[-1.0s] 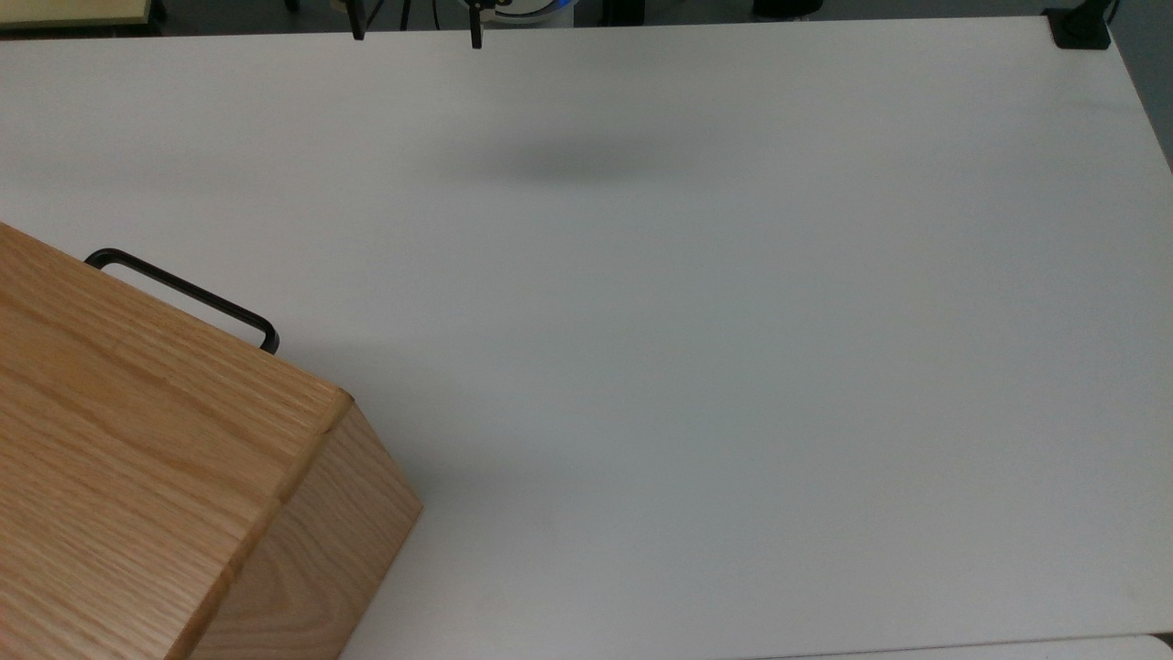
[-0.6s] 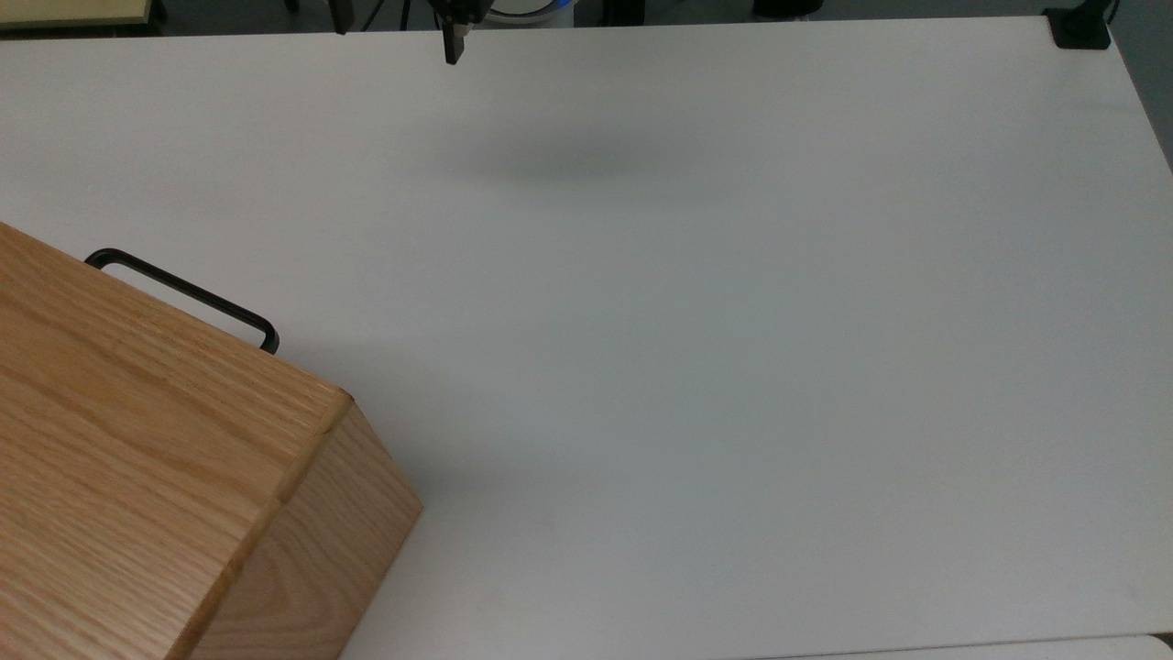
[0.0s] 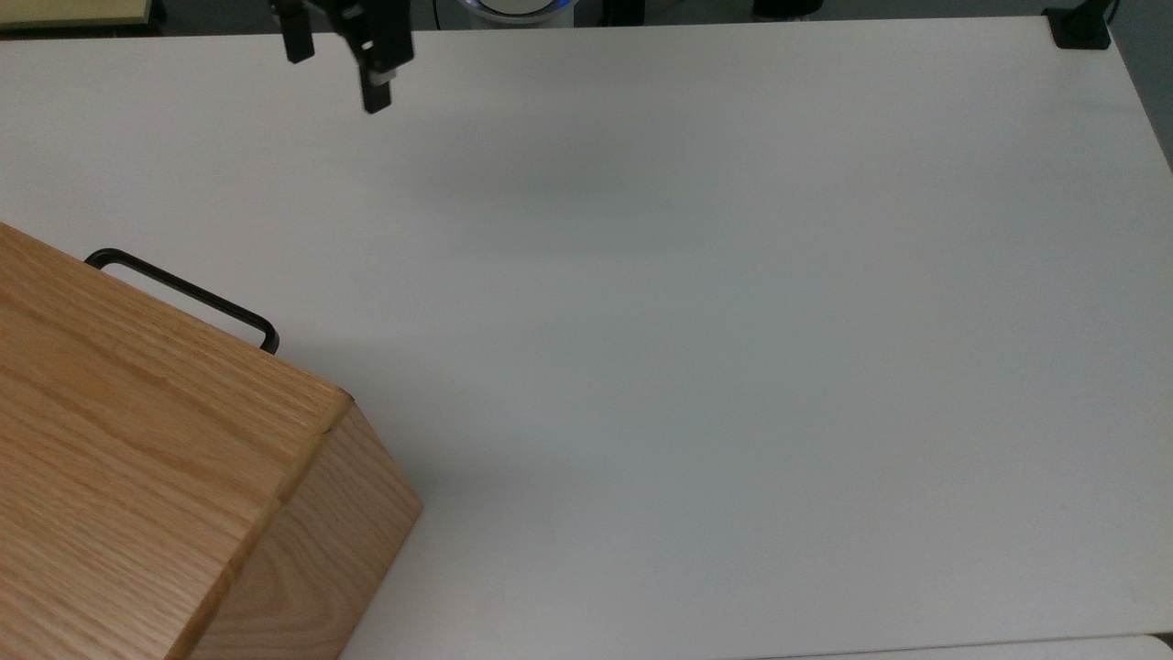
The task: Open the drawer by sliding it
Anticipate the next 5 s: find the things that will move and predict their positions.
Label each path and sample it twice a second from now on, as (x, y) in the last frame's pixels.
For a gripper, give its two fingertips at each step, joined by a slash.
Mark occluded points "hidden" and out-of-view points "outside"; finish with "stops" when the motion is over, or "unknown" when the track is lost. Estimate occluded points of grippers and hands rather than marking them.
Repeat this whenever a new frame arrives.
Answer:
wooden drawer with black handle: (51, 504) (51, 504) (51, 504) (51, 504) (51, 504) (51, 504) (73, 474) (140, 386) (208, 299) (252, 241) (263, 231)
gripper: (305, 61)/(375, 109) (289, 129)/(294, 157) (233, 229)/(215, 246) (198, 258)/(174, 273) (187, 288)/(163, 303) (193, 294)/(177, 305) (204, 282)/(192, 290) (267, 198)/(260, 208) (325, 119)/(322, 131) (361, 70)/(360, 83) (368, 2)/(377, 48)

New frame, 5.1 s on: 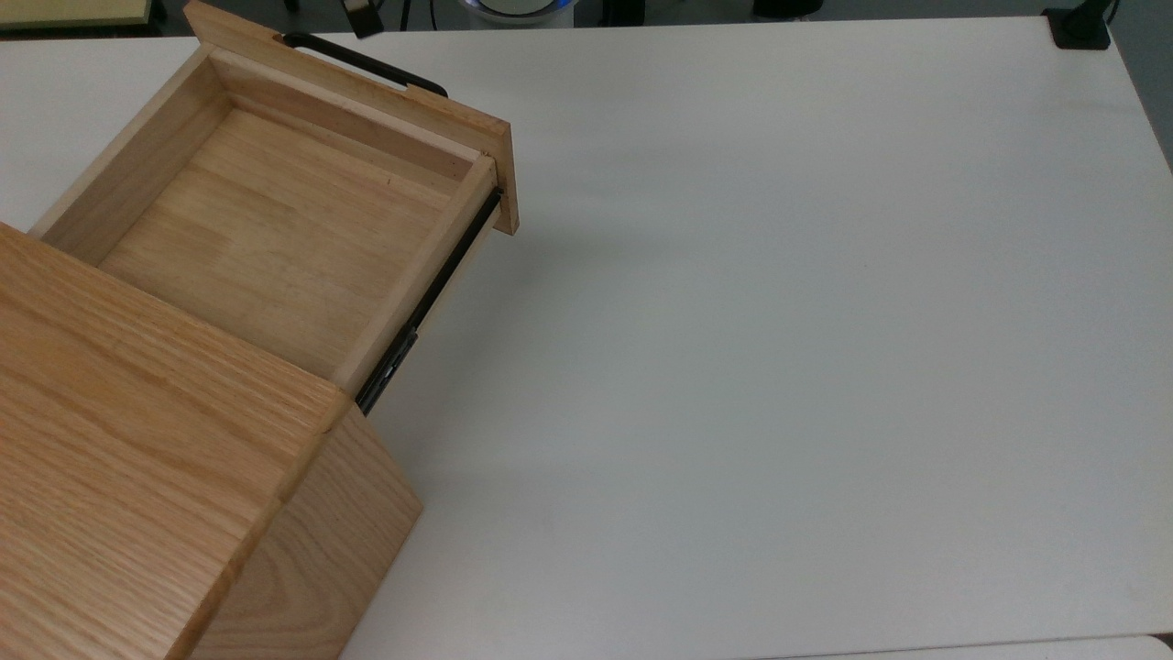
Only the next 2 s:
gripper: outside/(371, 34) outside outside/(526, 18) (411, 80)/(513, 92) (392, 81)/(499, 85)

